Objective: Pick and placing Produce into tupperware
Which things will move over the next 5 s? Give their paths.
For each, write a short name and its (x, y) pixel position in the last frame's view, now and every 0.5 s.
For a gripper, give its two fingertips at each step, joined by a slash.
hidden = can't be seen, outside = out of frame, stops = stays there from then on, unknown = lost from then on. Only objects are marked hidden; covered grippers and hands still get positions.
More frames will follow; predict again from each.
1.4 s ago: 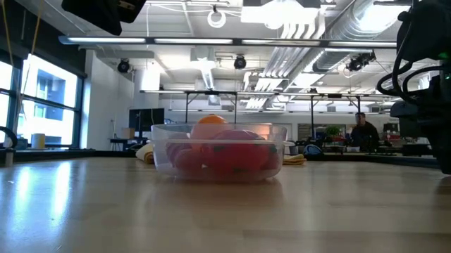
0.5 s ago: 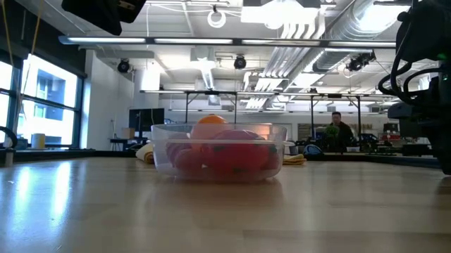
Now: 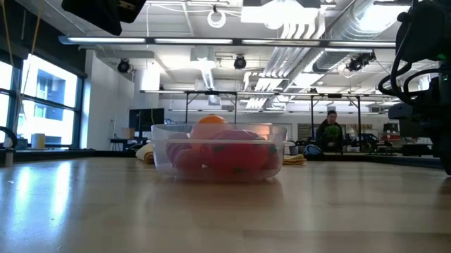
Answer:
red strawberry: hidden hidden hidden hidden hidden (310, 47) (287, 81) (264, 114) (258, 138) (259, 149) (259, 151)
robot's right gripper: outside outside outside outside (379, 104)/(392, 110) (274, 32)/(281, 41) (254, 107)/(259, 111) (252, 130)/(256, 132) (256, 143)/(261, 145) (251, 126)/(257, 131) (268, 13)/(269, 22)

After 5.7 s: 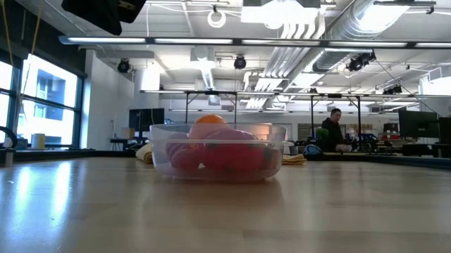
robot's left gripper: (118, 33)/(118, 33) (147, 2)/(146, 2) outside outside outside outside outside outside outside outside outside
robot's right gripper: outside outside outside outside outside outside outside outside outside outside/(372, 1) (371, 32)/(367, 40)

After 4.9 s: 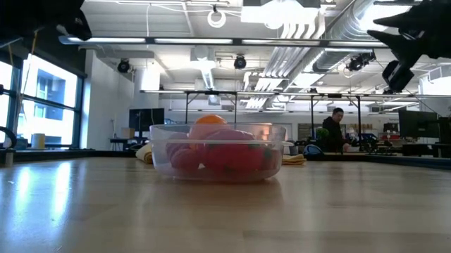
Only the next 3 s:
robot's left gripper: outside (94, 39)/(94, 39) (92, 43)/(92, 43) stops
robot's right gripper: (371, 23)/(367, 31) (372, 48)/(367, 53) stops

